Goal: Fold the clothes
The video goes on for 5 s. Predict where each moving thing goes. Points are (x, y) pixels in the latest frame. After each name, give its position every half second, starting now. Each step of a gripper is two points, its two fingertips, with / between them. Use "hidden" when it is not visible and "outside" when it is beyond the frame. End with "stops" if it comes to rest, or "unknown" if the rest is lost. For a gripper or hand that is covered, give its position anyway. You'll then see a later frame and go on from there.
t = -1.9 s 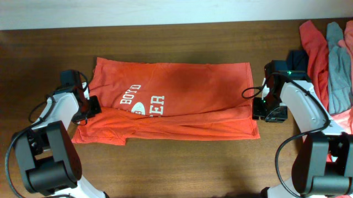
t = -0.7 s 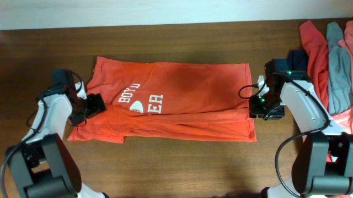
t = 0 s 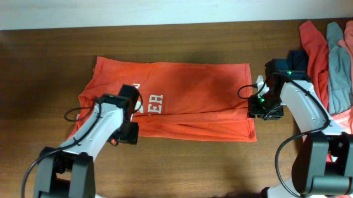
orange T-shirt with white lettering: (168, 102) (168, 102) (168, 102) (168, 102) (168, 101) (168, 101) (168, 101) (169, 102) (168, 105) (168, 108) (169, 110)
robot's left gripper: (112, 140)/(130, 142) (113, 142)/(126, 142) (118, 143)/(118, 143) (111, 117)/(121, 116) (108, 120)/(123, 119) (121, 116)/(123, 116) (119, 120)/(128, 119) (118, 128)/(128, 127) (117, 133)/(127, 132) (116, 137)/(126, 136) (116, 137)/(127, 136)
robot's right gripper: (248, 116)/(261, 117) (247, 116)/(261, 118) (247, 117)/(260, 118) (247, 117)/(260, 118) (247, 117)/(260, 118) (247, 117)/(260, 118) (247, 116)/(260, 117) (247, 117)/(253, 118) (246, 130)/(253, 130) (247, 132)/(253, 133) (244, 148)/(251, 151)

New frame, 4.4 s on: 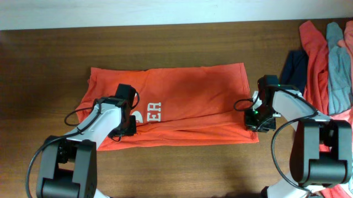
orange T-shirt with white lettering: (168, 107) (169, 110) (170, 112) (171, 115) stops
robot's left gripper: (116, 136)/(127, 136) (116, 137)/(127, 136) (116, 137)/(126, 136) (113, 139)/(125, 139) (103, 132)/(130, 129) (90, 97)/(119, 93) (90, 65)/(113, 62) (107, 75)/(114, 74) (111, 82)/(111, 82) stops
robot's right gripper: (247, 132)/(252, 133) (245, 144)/(252, 147) (243, 149)/(250, 152) (254, 140)/(261, 144) (261, 135)/(269, 138) (273, 111)/(284, 115) (273, 111)/(284, 115) (273, 111)/(284, 114) (272, 90)/(280, 93) (249, 73)/(259, 75) (245, 74)/(249, 75)

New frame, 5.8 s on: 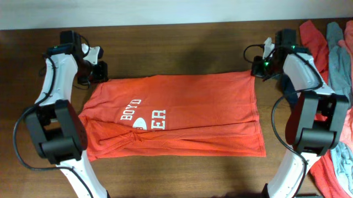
orange T-shirt with white lettering: (173, 115) (173, 126) (174, 129) (175, 132) (175, 133) stops
robot's left gripper: (108, 80)/(108, 80) (98, 99)/(98, 99) (94, 112)/(94, 112) (94, 117)/(94, 117) (93, 120)/(96, 120) (96, 120)/(97, 120) (102, 120)/(113, 115) (109, 124)/(116, 122) (114, 139)/(122, 135) (107, 131)/(116, 127) (105, 127)/(114, 124)
robot's right gripper: (253, 73)/(253, 73) (265, 99)/(265, 99) (272, 109)/(272, 109) (272, 114)/(272, 114) (270, 117)/(275, 118) (269, 117)/(275, 117) (268, 115)/(275, 116) (268, 115)/(275, 116) (268, 116)/(275, 117) (265, 116)/(273, 117) (254, 116)/(260, 118)

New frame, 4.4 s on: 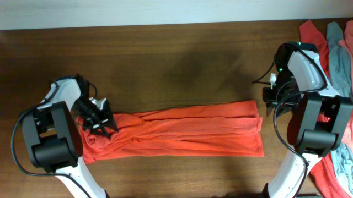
orange T-shirt with white lettering: (173, 134) (173, 134) (173, 134) (173, 134) (173, 134) (173, 134) (172, 134) (183, 130) (166, 131) (157, 133) (151, 135)
robot's left gripper: (110, 136)/(118, 132) (105, 127)/(114, 124) (105, 128)/(114, 124) (105, 128)/(114, 124) (105, 128)/(114, 124) (105, 127)/(114, 123) (104, 127)/(114, 123) (97, 113)/(108, 110) stops
robot's right gripper: (267, 116)/(275, 117) (257, 113)/(263, 115) (245, 125)/(256, 128) (245, 126)/(257, 129) (249, 116)/(262, 119) (245, 126)/(258, 128) (247, 129)/(247, 129) (263, 115)/(264, 115) (221, 112)/(222, 112) (184, 122)/(184, 122) (172, 126)/(174, 126)

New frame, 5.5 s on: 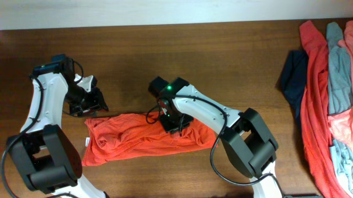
robot's right gripper: (173, 132)/(178, 130) (185, 122)/(190, 120) (199, 111)/(205, 109) (201, 130)/(206, 128) (194, 136)/(199, 133) (190, 127)/(196, 124) (190, 129)/(195, 126) (167, 158)/(170, 154) (174, 152)/(186, 140) (174, 145)/(186, 133) (175, 140)/(183, 132)

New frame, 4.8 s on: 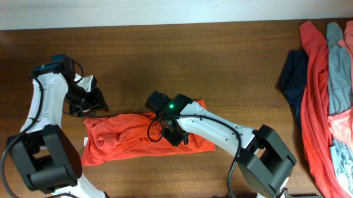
robot's right gripper: (175, 140)/(183, 132) (180, 137)/(180, 137) (165, 166)/(169, 158) (178, 135)/(185, 129) (180, 130)/(188, 125) (177, 128)/(182, 125) (178, 122)/(178, 122) (174, 126)/(183, 120) (180, 126)/(180, 126) (171, 111)/(172, 110) (173, 121)/(182, 113)

